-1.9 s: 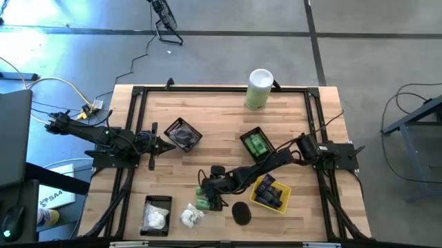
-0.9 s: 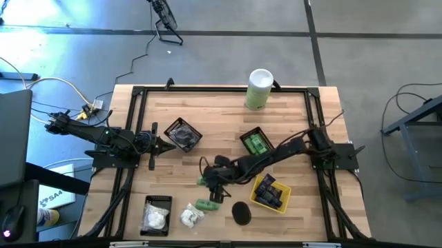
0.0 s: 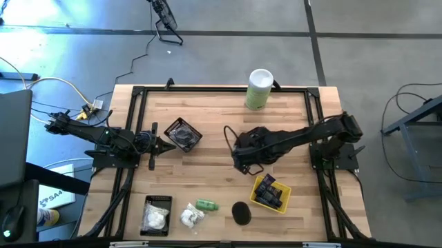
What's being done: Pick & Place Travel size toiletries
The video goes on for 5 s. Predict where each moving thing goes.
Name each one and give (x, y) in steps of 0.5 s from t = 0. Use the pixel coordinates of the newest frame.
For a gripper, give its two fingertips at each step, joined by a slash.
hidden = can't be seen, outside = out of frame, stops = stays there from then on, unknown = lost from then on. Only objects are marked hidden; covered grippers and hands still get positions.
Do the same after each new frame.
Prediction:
robot's right gripper: (243, 152)/(248, 145) (247, 147)/(252, 140) (253, 148)/(258, 143) (252, 148)/(258, 143) (251, 149)/(259, 142) (250, 153)/(256, 147) (245, 148)/(247, 145) (223, 159)/(225, 156) (217, 175)/(217, 171) (216, 191)/(216, 188) (214, 194)/(214, 190)

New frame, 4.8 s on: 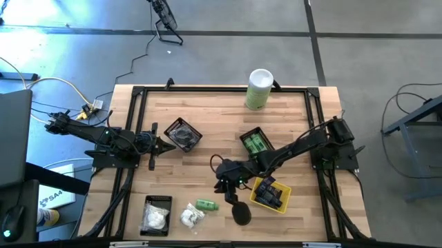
robot's left gripper: (176, 148)/(176, 148) (176, 148)/(176, 148) (177, 151)/(177, 151) (187, 155)/(187, 155) (191, 157)/(191, 157) (192, 156)/(192, 156) (193, 156)/(193, 156) (194, 159)/(194, 159) (206, 169)/(206, 169) (200, 189)/(200, 189) (201, 188)/(200, 193)
robot's right gripper: (215, 192)/(215, 189) (212, 196)/(212, 192) (231, 180)/(231, 180) (246, 167)/(246, 167) (254, 157)/(254, 157) (255, 154)/(255, 154) (257, 153)/(257, 153) (262, 151)/(262, 150) stops

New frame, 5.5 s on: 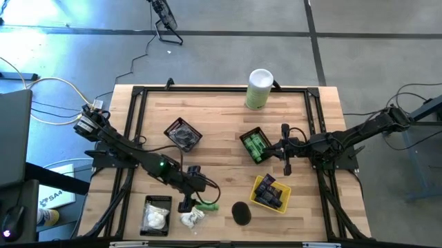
small green bottle: (207, 205) (207, 205) (207, 205) (207, 207) (207, 206) (209, 205) (209, 204) (209, 200) (210, 183) (211, 166) (218, 154)
robot's left gripper: (205, 189)/(201, 205) (209, 194)/(206, 209) (210, 199)/(207, 214) (211, 197)/(207, 212) (212, 196)/(208, 210) (211, 198)/(208, 208) (210, 200)/(208, 208) (210, 200)/(208, 208) (208, 188)/(206, 196) (212, 164)/(211, 172) (220, 154)/(219, 161)

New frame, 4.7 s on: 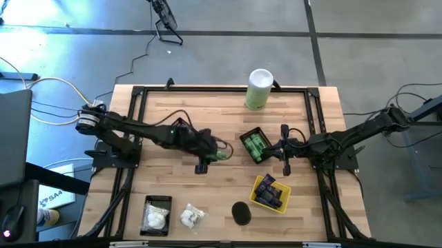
robot's right gripper: (262, 151)/(262, 150) (253, 154)/(253, 154) (238, 157)/(238, 153) (227, 166)/(227, 154) (225, 165)/(225, 154) (224, 163)/(224, 152) (224, 164)/(224, 155) stops

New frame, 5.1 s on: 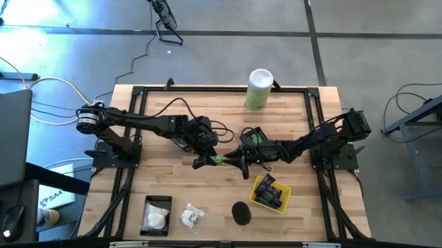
robot's left gripper: (218, 158)/(216, 165) (218, 158)/(216, 165) (218, 158)/(216, 165) (218, 158)/(216, 165) (218, 158)/(216, 165) (216, 159)/(215, 165) (216, 159)/(215, 166) (216, 159)/(215, 166) (216, 159)/(215, 166) (217, 158)/(216, 166) (219, 146)/(218, 156)
robot's right gripper: (224, 161)/(224, 158) (224, 162)/(224, 158) (224, 163)/(224, 158) (224, 165)/(224, 158) (224, 167)/(223, 154) (216, 168)/(216, 155) (216, 168)/(216, 155) (216, 164)/(216, 159) (216, 164)/(216, 159) (216, 165)/(216, 159) (217, 159)/(217, 154)

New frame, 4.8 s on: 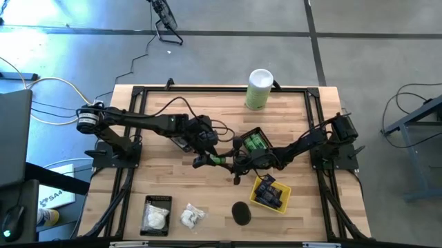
small green bottle: (215, 159) (224, 148) (235, 147) (245, 145) (256, 143) stops
robot's left gripper: (218, 156)/(216, 165) (223, 134)/(221, 143) (218, 140)/(216, 147) (220, 140)/(218, 147) (219, 140)/(218, 147) (221, 139)/(220, 147) (234, 159)/(231, 168) (224, 176)/(223, 180) (222, 170)/(221, 173) (223, 167)/(223, 169) (223, 167)/(223, 169)
robot's right gripper: (216, 163)/(216, 158) (226, 152)/(227, 147) (255, 145)/(257, 140) (259, 145)/(261, 141) (257, 152)/(260, 142) (250, 150)/(252, 143) (246, 156)/(246, 152) (246, 163)/(246, 160) (234, 164)/(234, 162) (233, 159)/(233, 156) (232, 159)/(233, 156)

